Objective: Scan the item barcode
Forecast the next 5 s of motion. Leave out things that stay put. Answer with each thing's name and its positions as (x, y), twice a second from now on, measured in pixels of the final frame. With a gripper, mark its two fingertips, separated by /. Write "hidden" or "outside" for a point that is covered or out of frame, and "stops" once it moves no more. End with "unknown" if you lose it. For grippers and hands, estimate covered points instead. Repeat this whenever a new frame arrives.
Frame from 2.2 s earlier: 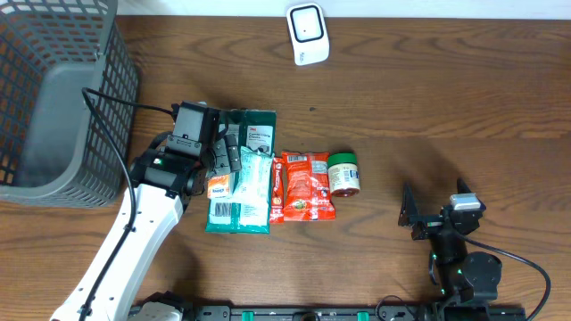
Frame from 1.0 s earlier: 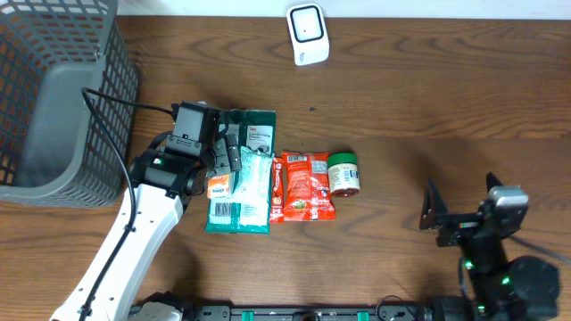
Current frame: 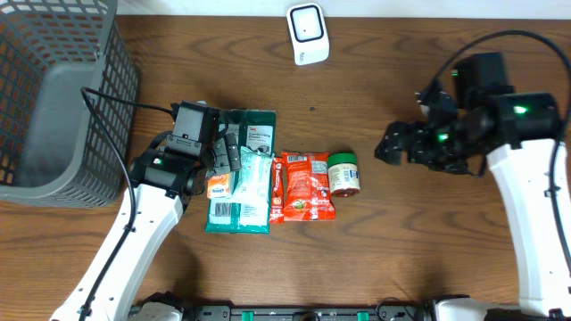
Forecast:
small jar with green lid: (344, 174) (344, 174) (344, 174) (344, 174) (345, 173) (350, 166) (359, 156) (375, 139) (381, 151) hidden hidden
robot's right gripper: (378, 152)/(422, 160) (344, 158)/(389, 161) (331, 152)/(371, 152) (328, 159)/(363, 159) (325, 165)/(352, 163) (335, 165)/(357, 163) (345, 143)/(369, 141) (366, 109)/(393, 111) (367, 130)/(393, 134) (352, 133)/(378, 135) (349, 136)/(373, 137)

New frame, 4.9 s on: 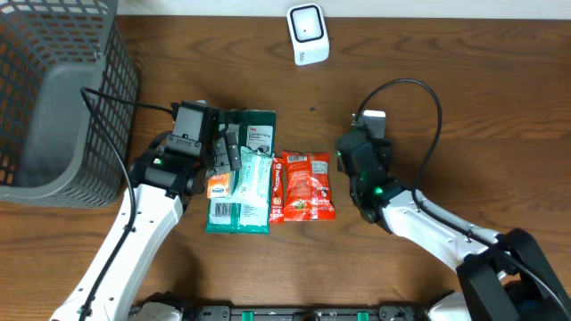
robot's right gripper: (349, 134)/(374, 136) (349, 140)/(374, 142) (342, 143)/(384, 144) (353, 136)/(401, 134) (340, 142)/(386, 136) (336, 158)/(375, 153) (343, 164)/(383, 157) (340, 163)/(381, 155) (338, 162)/(380, 155) (344, 163)/(385, 156) (346, 171)/(381, 165)

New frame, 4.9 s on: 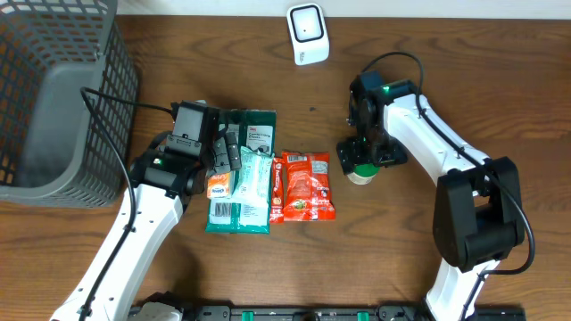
small jar with green lid: (363, 167) (361, 168) (361, 168) (361, 168) (361, 168) (361, 168) (362, 167) (363, 164) (360, 122) (348, 39) (312, 17)
robot's right gripper: (345, 171)/(383, 165) (343, 170)/(375, 164) (344, 175)/(375, 168) (340, 174)/(378, 166) (344, 175)/(375, 168) (346, 173)/(376, 167) (346, 175)/(376, 169) (348, 173)/(373, 169) (345, 127)/(373, 124) (331, 45)/(362, 42) (292, 15)/(318, 13)

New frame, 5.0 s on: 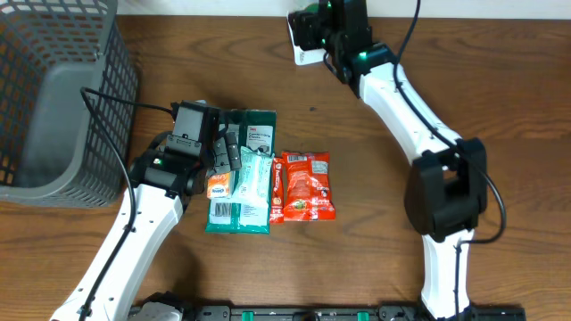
small jar with green lid: (312, 17) (310, 15) (307, 13) (305, 14) (377, 55) (452, 97) (489, 133) (497, 149) stops
robot's right gripper: (292, 15)/(318, 13) (292, 4)/(316, 2) (292, 6)/(316, 5) (286, 13)/(309, 10) (376, 51)/(403, 55) (444, 94)/(471, 104) (485, 129)/(509, 144) (479, 141)/(507, 162) (482, 134)/(519, 160) (441, 108)/(477, 131) (345, 129)/(346, 129)

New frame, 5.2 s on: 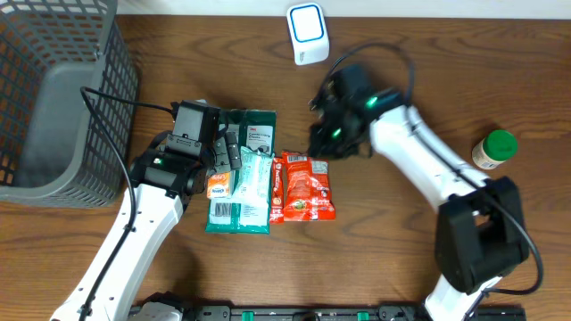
red snack pouch: (308, 186) (315, 185) (322, 185) stops
robot's left gripper: (186, 154)/(228, 147) (186, 154)/(229, 147) (186, 154)/(228, 147) (186, 154)/(228, 147) (186, 154)/(229, 147) (245, 163)/(246, 163) (299, 191)/(300, 191) (301, 195)/(303, 195) (300, 193)/(302, 193) (299, 194)/(301, 194) (298, 177)/(300, 177)
robot's right gripper: (307, 156)/(307, 156) (306, 196)/(306, 196) (325, 195)/(325, 195) (320, 171)/(345, 168) (328, 165)/(361, 153) (334, 167)/(359, 158) (340, 168)/(361, 161) (338, 172)/(357, 165) (336, 178)/(354, 173) stops

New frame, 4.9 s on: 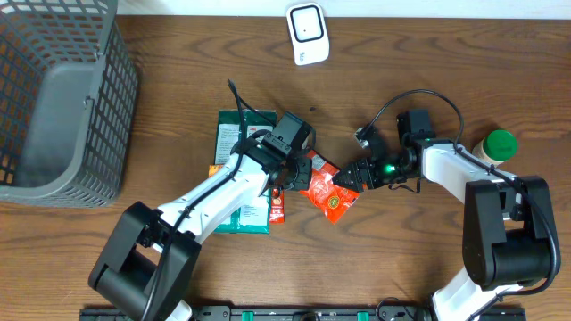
red snack pouch: (324, 185) (324, 185) (326, 187) (327, 188) (328, 189) (333, 187) (350, 165) (376, 104) hidden hidden hidden
robot's left gripper: (298, 178)/(299, 178) (297, 180)/(298, 180) (301, 180)/(302, 180) (301, 180)/(302, 181) (300, 176)/(301, 176) (251, 134)/(253, 133) (178, 138)/(205, 128) (172, 139)/(209, 127) stops
robot's right gripper: (334, 180)/(351, 176) (334, 181)/(351, 178) (332, 184)/(348, 182) (324, 192)/(336, 190) (328, 192)/(330, 192) (333, 194)/(335, 194) (347, 175)/(349, 175) (374, 106)/(377, 105) (393, 44)/(397, 44) (332, 22)/(336, 19) (333, 23)/(335, 20)

